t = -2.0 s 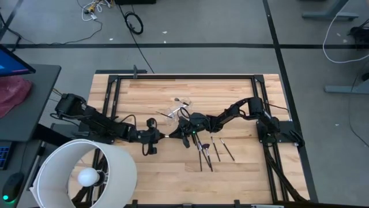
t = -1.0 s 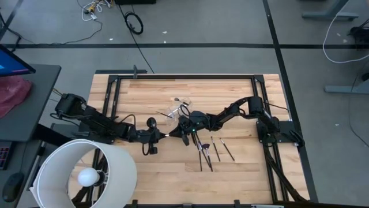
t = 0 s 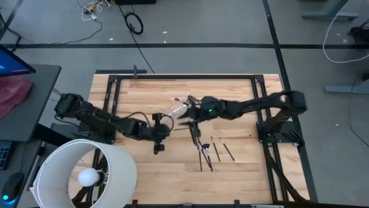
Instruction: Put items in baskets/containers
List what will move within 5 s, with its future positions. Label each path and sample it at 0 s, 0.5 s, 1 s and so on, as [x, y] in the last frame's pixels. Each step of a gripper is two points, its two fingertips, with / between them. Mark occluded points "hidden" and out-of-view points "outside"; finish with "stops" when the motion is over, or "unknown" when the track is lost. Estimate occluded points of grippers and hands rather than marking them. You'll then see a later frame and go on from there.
slim black makeup brush: [175, 129] [170, 116] [165, 108] [172, 109] [175, 108] [175, 108] [175, 108] [174, 110] [173, 114] stops
robot's left gripper: [170, 130]/[170, 131] [162, 114]/[163, 115] [153, 113]/[153, 114] [157, 114]/[157, 115] [161, 113]/[161, 116] [164, 106]/[164, 111] [166, 103]/[166, 108] [165, 104]/[165, 109] [175, 103]/[175, 109] [163, 102]/[164, 108] [166, 110]/[167, 116]
robot's right gripper: [179, 122]/[178, 117] [195, 104]/[196, 99] [196, 106]/[197, 101] [196, 106]/[197, 101] [196, 107]/[196, 101] [194, 108]/[194, 103] [198, 106]/[199, 101] [208, 108]/[210, 104] [218, 114]/[219, 110] stops

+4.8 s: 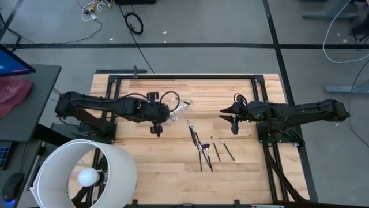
small black makeup brush: [227, 149] [227, 149] [227, 149] hidden [227, 149] [226, 146] [218, 140] [212, 136] stops
robot's left gripper: [164, 108]/[164, 114] [171, 114]/[172, 120] [171, 115]/[172, 120] [171, 114]/[172, 120] [171, 114]/[172, 120] [171, 114]/[172, 120] [172, 114]/[174, 120] stops
robot's right gripper: [219, 116]/[220, 111] [221, 124]/[222, 121] [224, 140]/[226, 136] [222, 142]/[224, 139] [222, 141]/[224, 138] [221, 135]/[221, 135] [204, 123]/[204, 123] [198, 126]/[198, 125] [211, 137]/[213, 132] stops

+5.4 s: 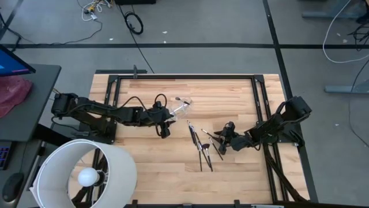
small black makeup brush: [212, 136] [212, 136] [212, 136] [212, 136] [212, 136] [206, 133] [196, 131] [192, 130] stops
robot's left gripper: [174, 116]/[175, 121] [174, 116]/[175, 121] [174, 116]/[175, 121] [174, 117]/[175, 121] [174, 117]/[176, 121] [180, 122]/[180, 127] [183, 123]/[183, 129] [184, 125]/[184, 130] [183, 127]/[183, 132] stops
robot's right gripper: [212, 138]/[214, 134] [209, 137]/[212, 133] [208, 135]/[210, 131] [207, 134]/[209, 130] [206, 131]/[207, 131] [200, 130]/[200, 129] [186, 133]/[186, 133] [185, 133]/[185, 132] [185, 131]/[184, 131] [184, 131]/[184, 130] [184, 128]/[185, 125]

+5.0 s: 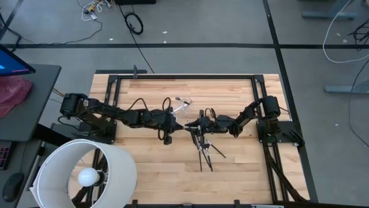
small black makeup brush: [191, 128] [182, 116] [171, 103] [174, 106] [175, 107] [176, 107] [176, 108] [176, 108] [176, 108] hidden hidden
small black makeup brush: [216, 149] [216, 149] [216, 149] [216, 149] [216, 149] [216, 149] [216, 149] [216, 149] [216, 146] [210, 139] [204, 132]
robot's left gripper: [183, 129]/[183, 129] [175, 116]/[175, 117] [166, 102]/[166, 102] [167, 105]/[167, 106] [168, 104]/[169, 107] [171, 104]/[172, 108] [175, 103]/[176, 108] [181, 103]/[182, 108] [181, 103]/[182, 108] [185, 113]/[185, 117] [192, 124]/[192, 129]
robot's right gripper: [184, 128]/[185, 125] [186, 123]/[187, 115] [187, 126]/[188, 117] [188, 127]/[188, 118] [192, 139]/[193, 132] [203, 151]/[204, 144] [212, 145]/[215, 139] [211, 146]/[213, 140] [209, 141]/[210, 138] [202, 133]/[202, 133] [196, 128]/[196, 127]

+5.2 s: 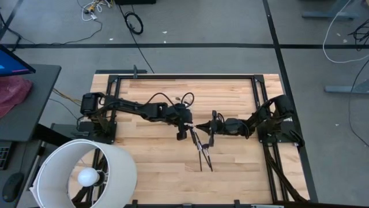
small black makeup brush: [201, 129] [193, 112] [185, 105] [179, 102] [181, 101] [182, 102] stops
robot's left gripper: [192, 124]/[193, 128] [186, 108]/[187, 113] [185, 110]/[186, 115] [183, 111]/[184, 116] [183, 111]/[183, 116] [183, 111]/[183, 116] [179, 114]/[180, 119] stops
robot's right gripper: [196, 127]/[196, 126] [189, 112]/[189, 112] [177, 100]/[177, 100] [172, 95]/[172, 95] [171, 97]/[172, 97] [171, 99]/[172, 95] [177, 107]/[178, 102] [203, 127]/[204, 123] [211, 145]/[212, 142] [212, 149]/[213, 146] [212, 150]/[213, 146]

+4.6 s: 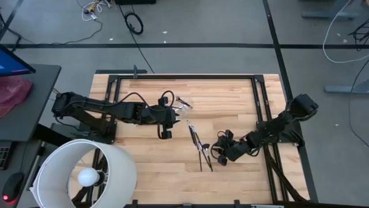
fan makeup brush: [208, 155] [208, 155] [209, 155] [209, 152] [211, 147] [211, 147] [208, 148] [207, 148] [205, 145] [200, 140] [197, 138]
robot's left gripper: [179, 115]/[180, 120] [179, 115]/[180, 120] [179, 115]/[180, 120] [179, 115]/[180, 120] [179, 115]/[180, 120] [180, 115]/[180, 120] [181, 114]/[182, 119] [182, 114]/[183, 119] [184, 120]/[184, 125] [193, 132]/[192, 137] [193, 133]/[192, 140]
robot's right gripper: [212, 149]/[213, 146] [211, 150]/[212, 146] [207, 152]/[208, 148] [206, 148]/[208, 145] [206, 145]/[207, 141] [213, 149]/[214, 145] [209, 150]/[210, 147] [209, 147]/[210, 146] [207, 145]/[207, 145] [199, 142]/[199, 141] [196, 138]/[196, 137]

